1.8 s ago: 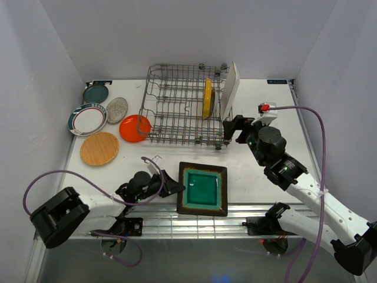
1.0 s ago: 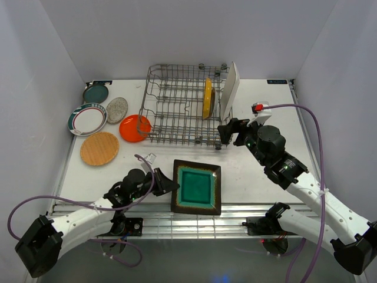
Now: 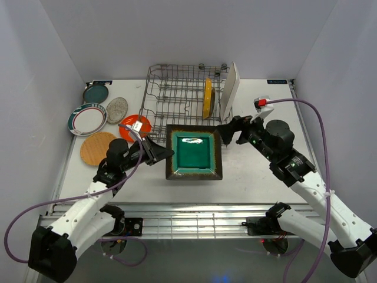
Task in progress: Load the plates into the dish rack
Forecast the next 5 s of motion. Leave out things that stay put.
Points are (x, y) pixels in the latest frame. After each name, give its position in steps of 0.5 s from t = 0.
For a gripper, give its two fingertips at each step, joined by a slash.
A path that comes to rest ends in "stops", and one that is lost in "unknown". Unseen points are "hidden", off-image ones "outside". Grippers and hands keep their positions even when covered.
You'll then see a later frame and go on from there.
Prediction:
square green plate with dark rim: (194, 152) (185, 136) (188, 136) (189, 135) (189, 134) (190, 134) (190, 134) stops
left gripper: (174, 152)/(173, 154) (165, 137)/(163, 139) (167, 137)/(166, 138) (169, 135)/(166, 137) (169, 135)/(167, 136) (170, 134)/(168, 136) (171, 133)/(169, 135) stops
right gripper: (216, 127)/(226, 144) (214, 131)/(227, 142) (210, 135)/(223, 142) (210, 136)/(219, 141) (209, 137)/(215, 139) stops

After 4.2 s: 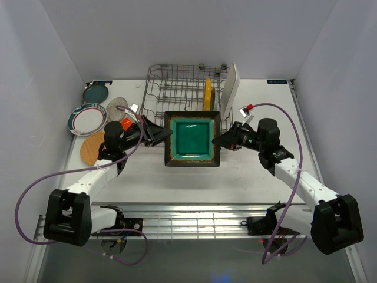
square green plate with dark rim: (192, 139) (192, 137) (192, 135) (192, 133) (192, 132) (193, 130) (193, 128) (193, 126) (193, 125) (193, 123) (193, 121)
right gripper: (212, 141)/(215, 143) (211, 139)/(214, 141) (210, 137)/(213, 138) (209, 135)/(212, 136) (208, 133)/(211, 134) (207, 131)/(211, 132) (206, 129)/(210, 130) (205, 127)/(209, 128) (204, 125)/(208, 126) (203, 123)/(207, 124) (202, 121)/(206, 121)

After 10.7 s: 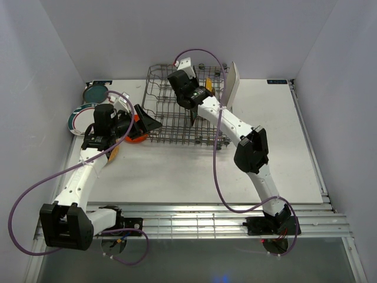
left gripper: (163, 125)/(158, 126) (167, 124)/(165, 126) (172, 123)/(173, 126) (176, 122)/(180, 125) (181, 121)/(188, 125) (185, 120)/(195, 125) (187, 119)/(196, 121) (188, 117)/(197, 117) (188, 117)/(196, 116) (188, 117)/(195, 116) (186, 113)/(192, 112)
right gripper: (191, 98)/(196, 97) (191, 97)/(196, 96) (192, 96)/(197, 95) (192, 94)/(197, 93) (193, 93)/(198, 92) (193, 92)/(198, 90) (193, 92)/(198, 90) (193, 92)/(197, 90) (193, 91)/(200, 90) (193, 90)/(203, 89) (195, 91)/(216, 88)

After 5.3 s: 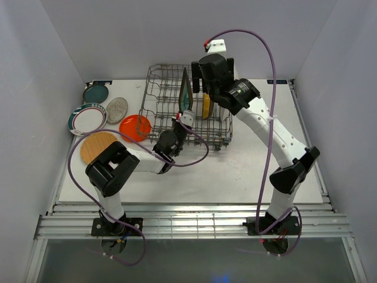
square green plate with dark rim: (186, 95) (183, 95) (186, 88) (186, 89) (187, 89) (189, 87) (192, 84) (193, 86) (195, 89) (196, 92) (197, 93)
left gripper: (183, 110)/(188, 110) (180, 105)/(185, 106) (184, 100)/(188, 101) (184, 99)/(189, 100) (185, 98)/(189, 99) (187, 96)/(191, 97) (189, 92)/(194, 94) (190, 94)/(195, 96) (192, 96)/(196, 98) (193, 99)/(197, 101) (194, 101)/(198, 102)
right gripper: (196, 93)/(227, 88) (216, 111)/(231, 114) (227, 139)/(241, 143) (232, 150)/(245, 154) (229, 149)/(242, 153) (228, 148)/(240, 153) stops

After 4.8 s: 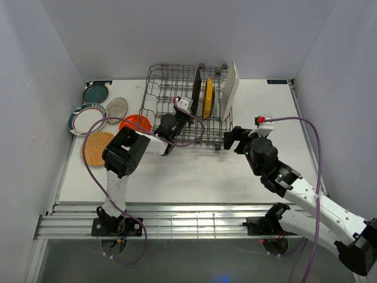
left gripper: (193, 101)/(197, 103) (196, 101)/(200, 102) (197, 101)/(200, 102) (197, 101)/(201, 102) (197, 101)/(201, 102) (196, 98)/(200, 99) (195, 97)/(199, 98) (194, 96)/(199, 97) (194, 94)/(198, 96) (191, 93)/(196, 95) (191, 91)/(195, 93)

